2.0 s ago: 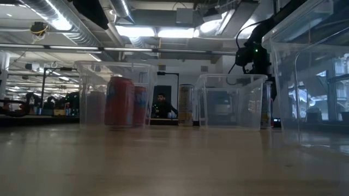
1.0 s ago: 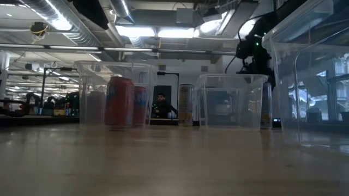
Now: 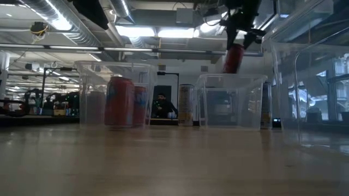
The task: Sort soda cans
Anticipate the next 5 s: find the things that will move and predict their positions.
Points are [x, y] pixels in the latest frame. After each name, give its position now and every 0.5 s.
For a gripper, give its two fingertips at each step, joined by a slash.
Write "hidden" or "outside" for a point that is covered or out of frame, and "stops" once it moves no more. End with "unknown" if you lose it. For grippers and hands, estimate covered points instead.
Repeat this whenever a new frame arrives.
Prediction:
red soda can: [233, 60] [227, 69] [227, 89] [226, 95] [226, 103] [226, 108] stops
large clear plastic bin: [315, 83] [315, 83] [315, 83] [314, 83] [311, 83] [307, 83] stops
robot's left gripper: [108, 29]/[107, 25] [108, 29]/[107, 25] [108, 29]/[107, 25] [108, 29]/[108, 25] [108, 29]/[108, 25] [108, 29]/[108, 25] [108, 29]/[108, 25] [109, 32]/[111, 28] [113, 36]/[122, 35] [105, 53]/[119, 53] [98, 64]/[114, 65]
robot's right gripper: [230, 49]/[241, 52] [223, 60]/[235, 63] [223, 79]/[234, 80] [221, 84]/[233, 86] [220, 91]/[231, 92] [221, 99]/[232, 99] [220, 97]/[235, 98] [221, 62]/[236, 66] [229, 37]/[241, 40] [222, 56]/[232, 56] [223, 58]/[234, 59]

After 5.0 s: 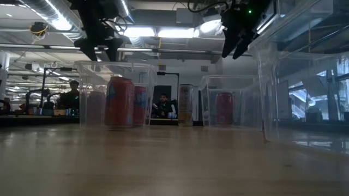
red soda can: [96, 108] [96, 108] [96, 108] [96, 108] [108, 102] [114, 80] [133, 54] [176, 36] [203, 34] [215, 40] [219, 46]
robot's left gripper: [98, 64]/[114, 65] [92, 82]/[109, 84] [88, 89]/[105, 92] [87, 98]/[104, 101] [91, 98]/[102, 101] [98, 74]/[109, 75] [127, 48]/[136, 44] [167, 30]/[173, 20] [191, 31]/[197, 18] [210, 37]/[216, 22] [209, 46]/[216, 33]
robot's right gripper: [223, 58]/[234, 59] [223, 58]/[234, 59] [220, 55]/[230, 58] [222, 65]/[233, 66] [224, 66]/[234, 67] [236, 47]/[246, 51] [249, 48]/[260, 52] [246, 43]/[256, 52] [242, 39]/[249, 43] [235, 41]/[236, 41] [232, 47]/[233, 47]

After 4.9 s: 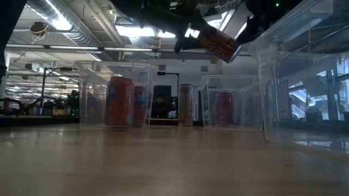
red soda can: [220, 45] [218, 49] [221, 75] [224, 91] [226, 79] [229, 69] [228, 87] [227, 105] [224, 106] [222, 107] [224, 110]
robot's left gripper: [208, 44]/[215, 31] [210, 44]/[217, 32] [214, 68]/[223, 61] [216, 83]/[226, 78] [219, 72]/[230, 68] [224, 64]/[235, 60] [222, 92]/[234, 90] [225, 93]/[235, 94] [224, 93]/[237, 94] [223, 87]/[236, 87] [214, 66]/[224, 63]
robot's right gripper: [234, 44]/[234, 44] [230, 56]/[230, 56] [256, 43]/[256, 43] [259, 47]/[259, 47] [261, 57]/[262, 57] stops

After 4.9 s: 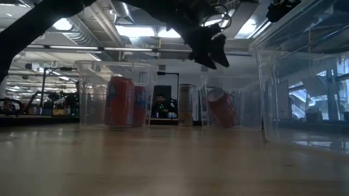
red soda can: [223, 108] [226, 116] [227, 117] [231, 117] [231, 117] [231, 117] [229, 117] [227, 117] [225, 117] stops
small clear plastic bin: [232, 101] [232, 101] [232, 101] [232, 101] [232, 101] [232, 101] [228, 101] [224, 100] [222, 100] [220, 99] [226, 99]
robot's left gripper: [216, 68]/[227, 65] [210, 67]/[219, 65] [205, 50]/[213, 45] [180, 60]/[186, 54] [170, 71]/[178, 66] [169, 75]/[175, 69] [167, 76]/[173, 70] [166, 76]/[172, 71] [164, 78]/[170, 72] [163, 72]/[168, 66] [163, 72]/[169, 66]
robot's right gripper: [263, 57]/[263, 57] [263, 59]/[263, 59] [260, 57]/[260, 57] [244, 52]/[245, 52] [231, 73]/[232, 72] [242, 90]/[238, 91] [234, 85]/[228, 88] [208, 75]/[203, 77] [217, 77]/[212, 77] [221, 94]/[209, 90] [233, 111]/[217, 108]

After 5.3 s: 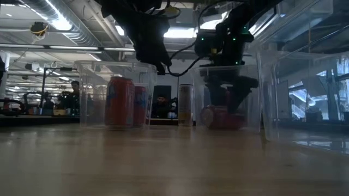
red soda can: [226, 108] [232, 108] stops
red soda can: [222, 118] [224, 118] [226, 118] [224, 104] [218, 65] [205, 42] [172, 41] [151, 58] [147, 68] [139, 42] [97, 33]
large clear plastic bin: [306, 83] [306, 83] [306, 83] [306, 83] [306, 83] [306, 83] [306, 83] [305, 80] [300, 77] [296, 85] [296, 85]
robot's left gripper: [164, 72]/[169, 65] [165, 71]/[170, 64] [165, 71]/[171, 64] [165, 70]/[171, 64] [165, 71]/[171, 64] [164, 67]/[170, 57] [143, 37]/[147, 21] [126, 36]/[132, 21] [127, 35]/[133, 21] [127, 35]/[132, 22] [100, 17]/outside
robot's right gripper: [233, 120]/[217, 115] [222, 121]/[211, 113] [223, 130]/[215, 121] [219, 112]/[214, 108] [212, 64]/[212, 65] [193, 34]/[194, 45] [157, 18]/[162, 33] [126, 51]/[136, 62] [126, 63]/[136, 71] [131, 28]/[141, 41] [68, 3]/[90, 25]

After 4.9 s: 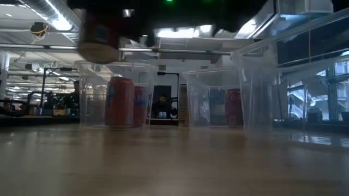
red soda can: [102, 23] [75, 73] [71, 91] [76, 94] [77, 95] [78, 95] [79, 95] [82, 94] [97, 80] [157, 34] [206, 45]
robot's left gripper: [105, 19]/outside [96, 14]/outside [98, 18]/outside [99, 18]/outside [98, 19]/outside [88, 26]/[89, 9] [81, 30]/[81, 15] [81, 30]/[82, 15] [81, 30]/[82, 14] [81, 30]/[82, 14] [92, 24]/[94, 7]
robot's right gripper: [82, 5]/[100, 26] [42, 53]/[70, 66] [43, 84]/[71, 90] [40, 85]/[74, 92] [67, 41]/[93, 57] [62, 41]/[90, 60] [59, 60]/[88, 75] [57, 72]/[86, 84] [71, 52]/[92, 64] [143, 12]/[153, 21] [201, 45]/[210, 46]

